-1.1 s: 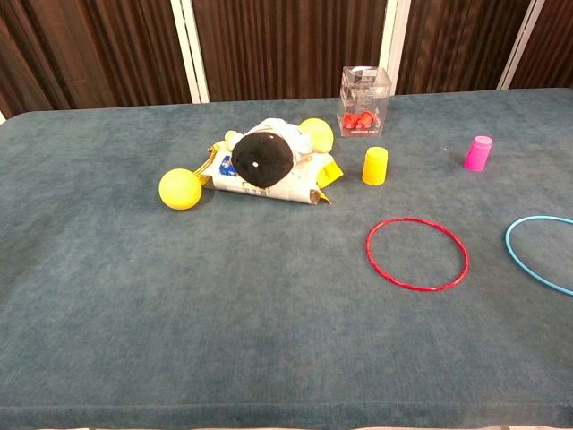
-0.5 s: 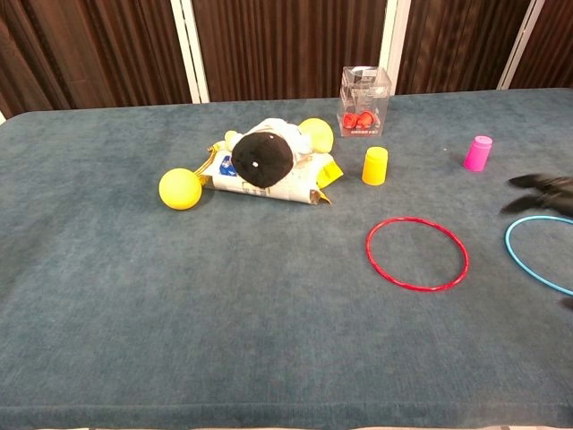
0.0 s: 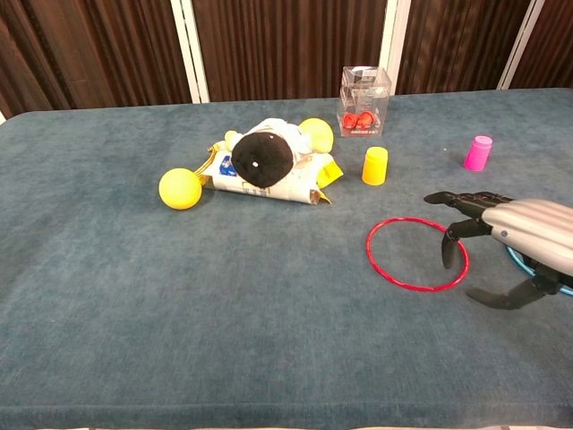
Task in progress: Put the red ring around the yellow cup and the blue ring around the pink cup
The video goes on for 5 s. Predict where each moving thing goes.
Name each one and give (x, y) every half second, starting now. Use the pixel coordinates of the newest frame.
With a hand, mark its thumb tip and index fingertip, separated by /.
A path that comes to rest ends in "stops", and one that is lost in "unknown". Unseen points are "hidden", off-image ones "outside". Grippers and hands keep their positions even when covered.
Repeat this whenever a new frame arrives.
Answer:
red ring: (417, 254) (417, 254) (419, 256) (427, 248) (430, 202) (413, 174) (386, 171) (375, 177) stops
right robot hand: (466, 292)/(448, 267) (456, 289)/(447, 279) (453, 292)/(449, 285) (452, 291)/(450, 285) (449, 252)/(448, 246) (431, 213)/(426, 204) (405, 190)/(393, 176) (448, 186)/(420, 153) outside outside outside

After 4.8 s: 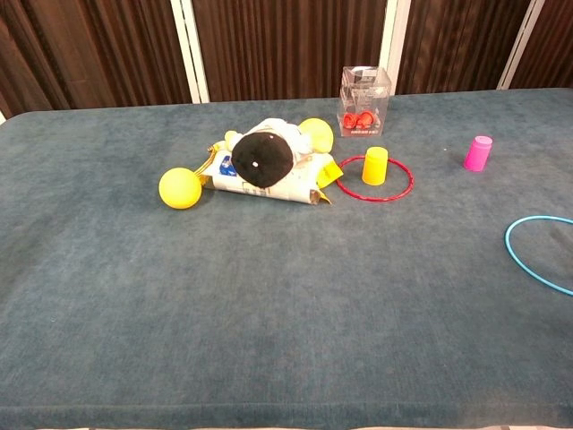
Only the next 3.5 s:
blue ring: (569, 257) (568, 256) (571, 261) (571, 234) (560, 185) (541, 123) (513, 124) (475, 155)
right robot hand: outside outside outside outside (558, 243)/(559, 235) (521, 178)/(522, 173) (497, 167)/(496, 161) (494, 169)/(483, 160)

